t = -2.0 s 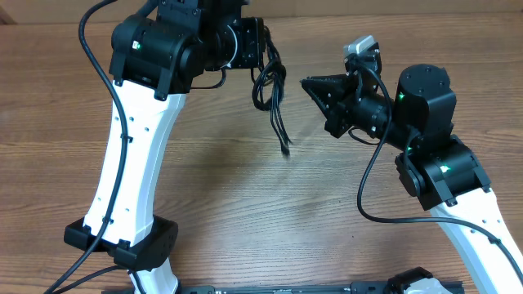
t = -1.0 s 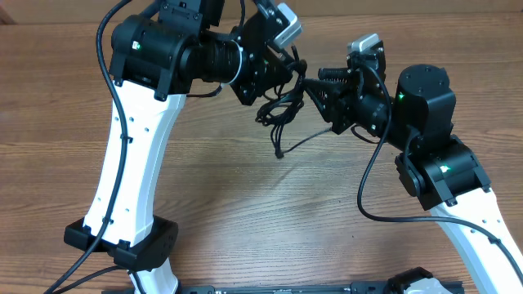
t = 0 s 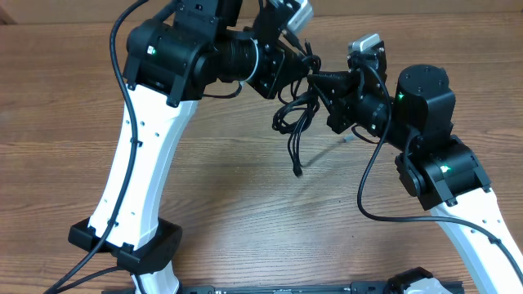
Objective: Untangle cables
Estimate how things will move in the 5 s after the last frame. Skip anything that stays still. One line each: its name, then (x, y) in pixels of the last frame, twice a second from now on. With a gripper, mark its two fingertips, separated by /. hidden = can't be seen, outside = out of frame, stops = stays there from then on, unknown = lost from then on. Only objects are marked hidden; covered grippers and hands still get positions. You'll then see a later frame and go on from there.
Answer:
tangled black cable bundle: (298, 112) (288, 107) (278, 101) (250, 89) (292, 105) (288, 100) (289, 94) (285, 95) (287, 102) (286, 105) (267, 94)
robot's left gripper: (303, 68)/(304, 68) (274, 52)/(275, 52) (252, 58)/(252, 58) (245, 56)/(245, 56) (281, 73)/(281, 73) (291, 73)/(292, 73) (289, 63)/(289, 63) (289, 60)/(289, 61) (299, 68)/(299, 68) (292, 61)/(292, 61) (252, 42)/(252, 42)
robot's right gripper: (312, 79)/(312, 79) (308, 83)/(308, 83) (305, 84)/(305, 84) (305, 84)/(306, 83) (303, 86)/(323, 73) (298, 88)/(324, 70) (306, 82)/(306, 81) (297, 86)/(310, 76) (302, 77)/(302, 77) (301, 89)/(301, 89) (298, 97)/(298, 97)

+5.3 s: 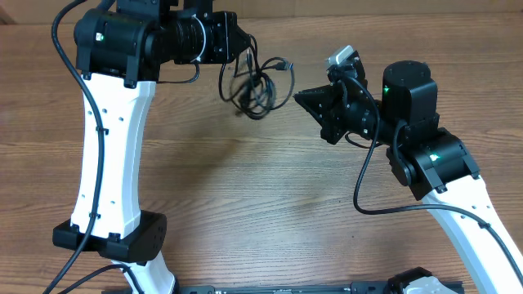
tangled black cable bundle: (256, 87) (269, 99) (275, 110) (280, 118) (282, 122) (283, 126) (278, 117) (268, 115) (254, 111) (224, 98) (233, 106)
robot's left gripper: (248, 41)/(248, 41) (256, 49)/(256, 49) (277, 64)/(278, 64) (269, 59)/(270, 59) (267, 62)/(267, 62) (267, 68)/(267, 68) (239, 67)/(239, 67) (224, 63)/(224, 63) (218, 61)/(219, 61) (215, 60)/(215, 60) (222, 62)/(222, 62)
robot's right gripper: (298, 97)/(298, 97) (294, 99)/(302, 91) (298, 93)/(299, 92) (298, 92)/(299, 92) (291, 82)/(291, 81) (289, 77)/(290, 76) (289, 86)/(291, 84) (292, 98)/(294, 96) (295, 118)/(299, 114) (293, 126)/(305, 114) (288, 133)/(313, 108)

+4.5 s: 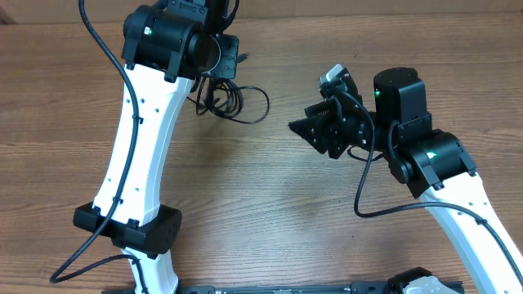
tangled black cable bundle: (224, 98) (233, 106) (254, 113) (248, 114) (267, 118) (277, 121) (278, 123) (305, 99) (303, 87) (285, 82) (282, 72)
robot's left gripper: (215, 60)/(215, 60) (222, 62)/(222, 62) (245, 69)/(245, 69) (258, 75)/(258, 75) (278, 76)/(278, 76) (304, 90)/(304, 90) (273, 85)/(279, 92) (248, 84)/(276, 110) (258, 63)/(290, 93) (225, 56)/(253, 75) (237, 59)/(259, 80)
robot's right gripper: (293, 126)/(305, 114) (288, 133)/(313, 108) (290, 122)/(323, 107) (294, 104)/(326, 113) (279, 113)/(303, 124) (286, 117)/(286, 117) (289, 121)/(289, 121) (314, 94)/(314, 94) (307, 78)/(307, 78) (292, 77)/(292, 76) (291, 63)/(291, 63)

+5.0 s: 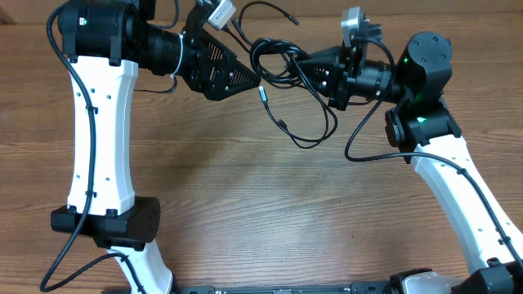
tangled black cable bundle: (282, 72) (283, 75) (283, 78) (266, 83) (257, 89) (266, 95) (270, 102) (267, 113) (269, 110) stops
robot's left gripper: (237, 59)/(259, 80) (252, 56)/(269, 78) (265, 68)/(266, 69) (253, 77)/(253, 77) (234, 80)/(235, 81) (255, 88)/(255, 88) (260, 89)/(262, 92) (264, 93)/(265, 94) (265, 91)/(265, 92) (265, 89)/(266, 92) (253, 83)/(260, 98)
robot's right gripper: (291, 63)/(291, 63) (285, 67)/(285, 67) (283, 68)/(283, 68) (281, 90)/(289, 72) (291, 83)/(302, 64) (282, 87)/(290, 67) (279, 86)/(283, 75) (277, 84)/(278, 84) (275, 97)/(280, 83) (278, 91)/(278, 91) (281, 80)/(281, 80)

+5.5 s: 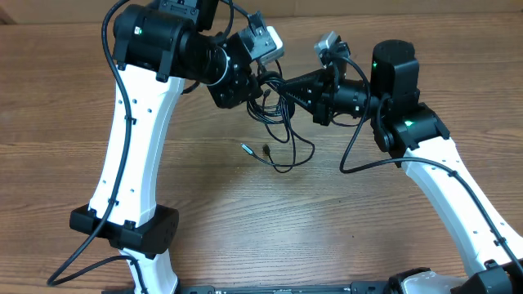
tangled black cable bundle: (273, 107) (272, 109) (272, 109) (270, 105) (216, 95) (179, 90) (208, 97) (242, 100) (268, 108) (274, 113) (274, 114)
robot's left gripper: (251, 75)/(261, 94) (257, 79)/(261, 86) (260, 82)/(261, 84) (250, 70)/(250, 70) (211, 51)/(211, 51) (167, 60)/(167, 60) (192, 64)/(193, 64) (236, 68)/(236, 68) (270, 77)/(270, 78) (264, 73)/(271, 83) (259, 84)/(271, 96)
robot's right gripper: (282, 87)/(282, 87) (280, 91)/(280, 91) (280, 92)/(280, 92) (280, 91)/(280, 91) (279, 93)/(279, 93) (279, 93)/(279, 93) (278, 98)/(285, 83) (275, 117)/(289, 75) (281, 102)/(283, 96) (283, 104)/(283, 103) (279, 105)/(279, 104)

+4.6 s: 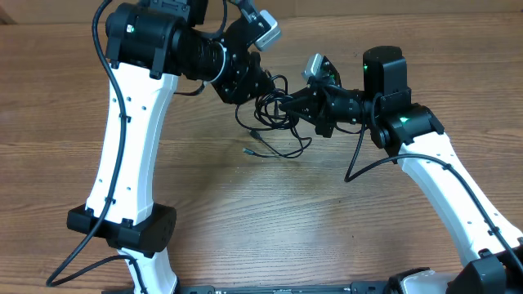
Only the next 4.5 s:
tangled black cable bundle: (275, 114) (274, 114) (274, 114) (274, 114) (276, 117) (277, 120) (276, 119) (270, 113) (269, 110) (263, 102)
robot's left gripper: (260, 76)/(272, 90) (259, 84)/(271, 96) (264, 88)/(272, 94) (277, 97)/(280, 100) (279, 97)/(279, 98) (280, 95)/(280, 95) (276, 87)/(276, 87) (263, 70)/(264, 70) (218, 60)/(218, 60) (192, 73)/(192, 73)
robot's right gripper: (283, 104)/(283, 103) (279, 106)/(279, 105) (278, 105)/(278, 105) (281, 102)/(281, 101) (277, 114)/(282, 94) (282, 103)/(283, 101) (283, 104)/(283, 104) (282, 104)/(282, 104) (280, 107)/(280, 107) (278, 109)/(278, 108)

